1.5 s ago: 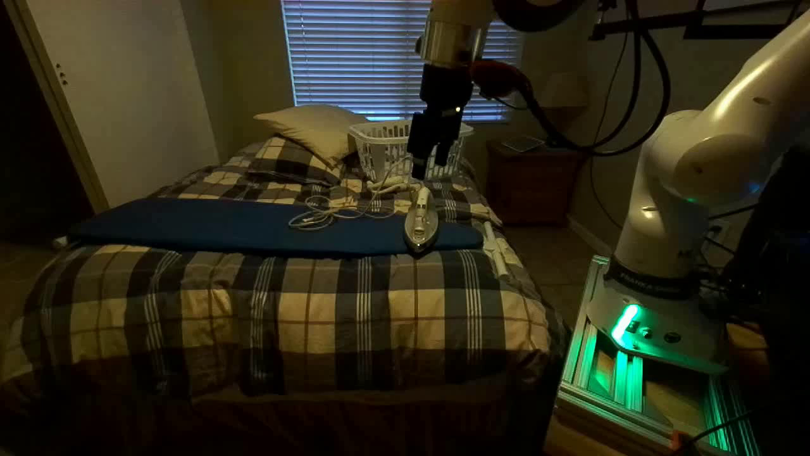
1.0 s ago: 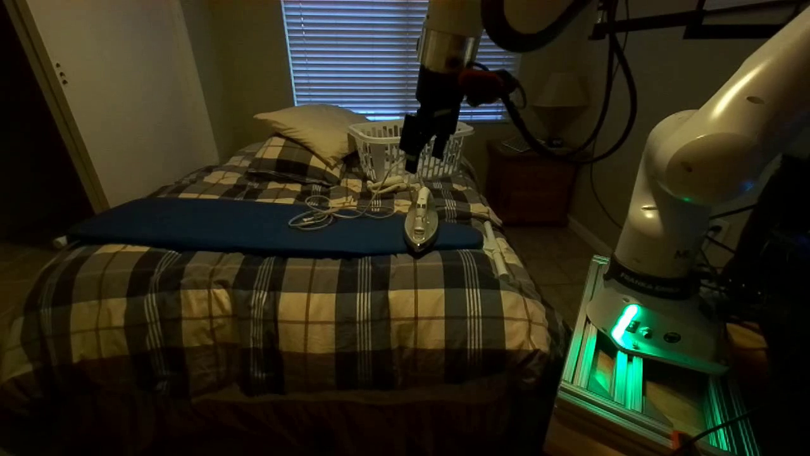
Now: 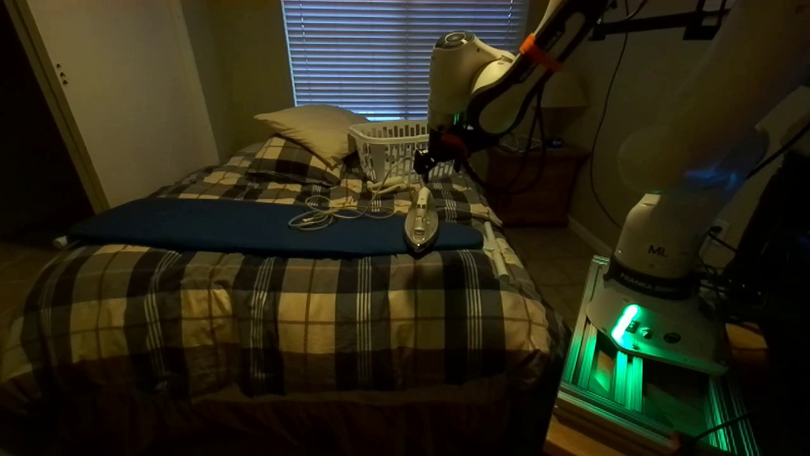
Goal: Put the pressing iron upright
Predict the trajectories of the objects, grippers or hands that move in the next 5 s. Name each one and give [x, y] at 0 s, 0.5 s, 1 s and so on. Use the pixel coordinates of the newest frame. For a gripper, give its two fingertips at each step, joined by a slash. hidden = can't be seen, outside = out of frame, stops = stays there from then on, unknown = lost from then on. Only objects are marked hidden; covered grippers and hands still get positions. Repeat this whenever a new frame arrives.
gripper: [454, 171]/[426, 181] [457, 170]/[428, 180] [448, 180]/[421, 189] [435, 195]/[409, 203] [428, 203]/[406, 210] [426, 207]/[416, 210] [426, 217]/[425, 217] [426, 218]/[426, 218] stops

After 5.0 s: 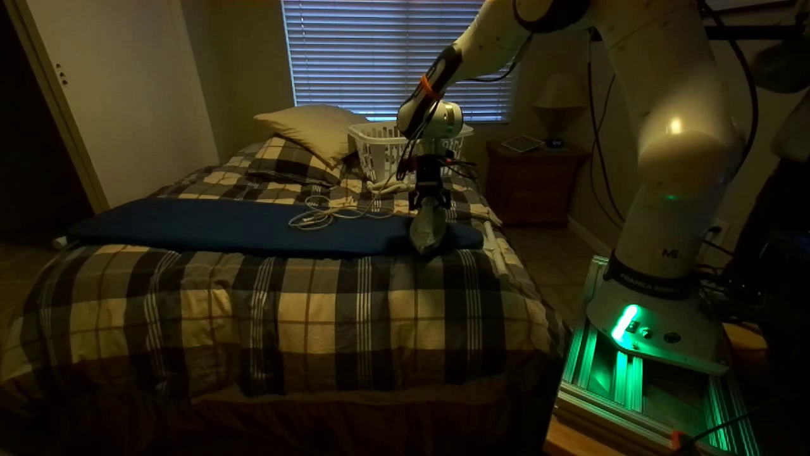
pressing iron: [428, 222] [424, 218] [421, 214] [420, 212] [423, 212] [426, 213] [427, 212] [426, 209] stops
gripper: [432, 220]/[432, 220] [438, 210]/[438, 210] [430, 209]/[430, 209] [425, 204]/[425, 204] [425, 205]/[425, 205] [421, 205]/[421, 205] [418, 211]/[418, 211] [414, 219]/[414, 219] [414, 220]/[414, 220] [423, 224]/[413, 224] [433, 222]/[412, 224]

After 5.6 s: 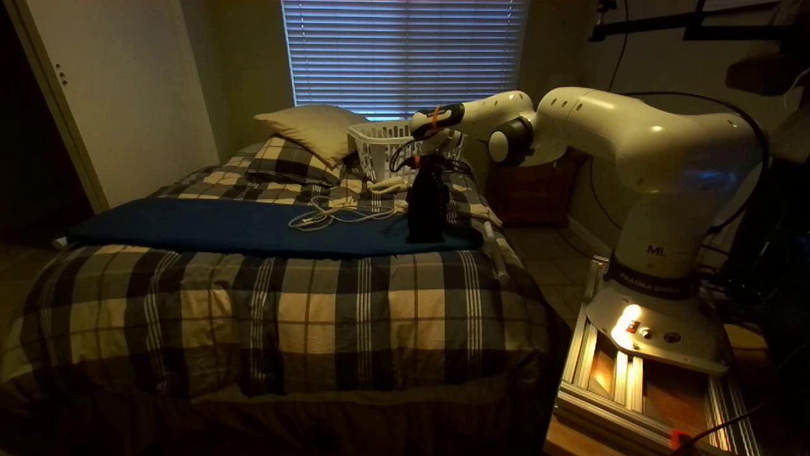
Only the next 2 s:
gripper: [440, 214]/[417, 215] [443, 197]/[418, 199] [436, 181]/[412, 183] [425, 170]/[401, 176] [425, 158]/[401, 166]

